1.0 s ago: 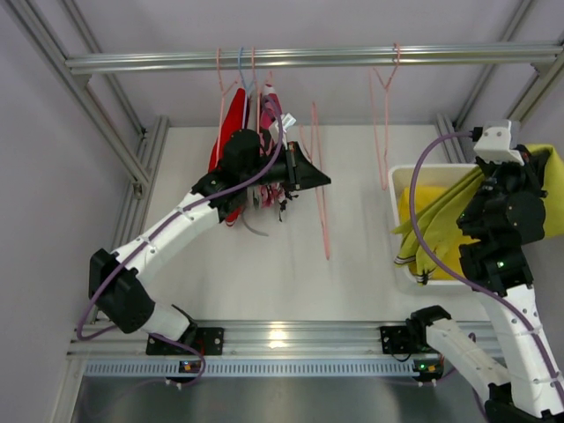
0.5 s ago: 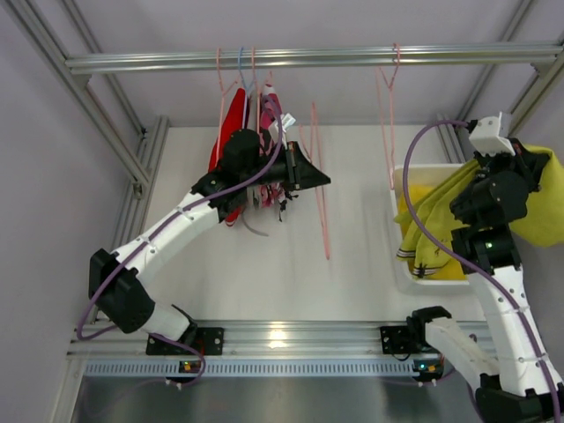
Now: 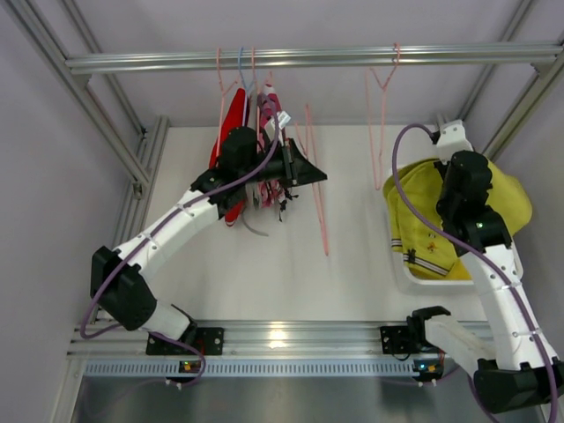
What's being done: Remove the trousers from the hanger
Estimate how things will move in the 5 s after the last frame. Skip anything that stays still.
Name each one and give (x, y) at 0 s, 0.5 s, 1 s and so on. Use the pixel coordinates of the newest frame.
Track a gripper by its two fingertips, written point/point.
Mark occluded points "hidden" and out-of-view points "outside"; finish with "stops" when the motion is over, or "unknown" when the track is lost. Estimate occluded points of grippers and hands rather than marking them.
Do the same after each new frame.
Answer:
yellow-green trousers: (454, 214) (449, 215) (446, 217) stops
pink wire hanger: (314, 173) (313, 171) (312, 170) (312, 167) (312, 168) (315, 172) (321, 162) (334, 160) (341, 163) (342, 160) (347, 170)
robot's left gripper: (326, 176)/(326, 176) (325, 174)/(325, 174) (325, 174)/(325, 174) (323, 173)/(323, 173) (324, 179)/(324, 179) (328, 189)/(328, 189) (335, 178)/(335, 178) (351, 168)/(351, 168) (361, 168)/(361, 168) (361, 165)/(361, 165) (335, 157)/(360, 157)
robot's right gripper: (476, 167)/(477, 167) (438, 211)/(439, 210) (424, 219)/(445, 213) (427, 209)/(450, 207) (414, 222)/(441, 216) (416, 209)/(449, 199) (419, 196)/(459, 178) (393, 204)/(413, 184) (344, 209)/(356, 189) (340, 194)/(342, 192) (340, 193)/(341, 192)

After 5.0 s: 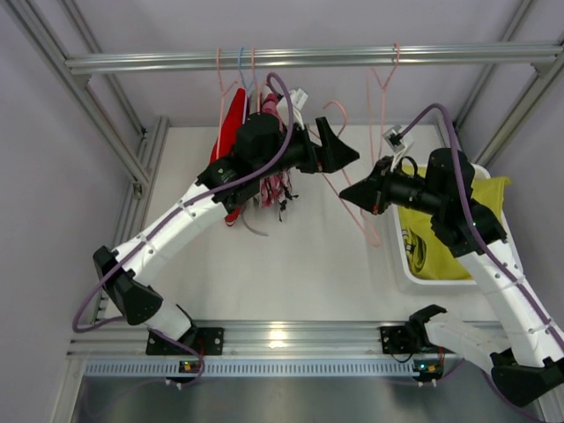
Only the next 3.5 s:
pink wire hanger: (347, 171) (353, 151) (360, 126) (365, 113) (369, 112) (358, 117) stops
robot's left gripper: (333, 154)/(358, 155) (299, 129)/(328, 138) (292, 131)/(323, 141) (290, 137)/(321, 145) (283, 136)/(313, 141) (275, 134)/(302, 136) (240, 127)/(271, 134) (140, 155)/(182, 155)
robot's right gripper: (341, 193)/(341, 192) (355, 168)/(356, 168) (360, 138)/(361, 138) (365, 125)/(365, 126) (363, 123)/(364, 124) (351, 133)/(360, 136) (372, 135)/(404, 132) (394, 164)/(434, 153)

